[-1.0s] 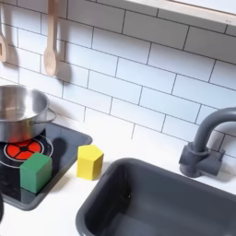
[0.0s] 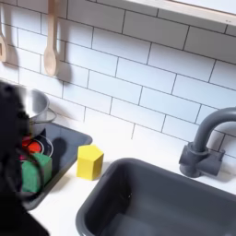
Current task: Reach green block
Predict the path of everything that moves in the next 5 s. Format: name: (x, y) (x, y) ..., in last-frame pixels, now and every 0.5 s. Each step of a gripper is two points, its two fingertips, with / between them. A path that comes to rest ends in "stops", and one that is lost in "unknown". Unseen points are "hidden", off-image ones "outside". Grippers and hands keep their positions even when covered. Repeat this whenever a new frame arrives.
black robot gripper: outside (26, 234)/(0, 213) (37, 207)/(0, 190) (42, 190)/(2, 173) (46, 172)/(4, 157) (46, 170)/(3, 156) (43, 171)/(1, 157) (42, 175)/(2, 162) (44, 181)/(4, 168) (47, 187)/(7, 174) (49, 190)/(10, 178)

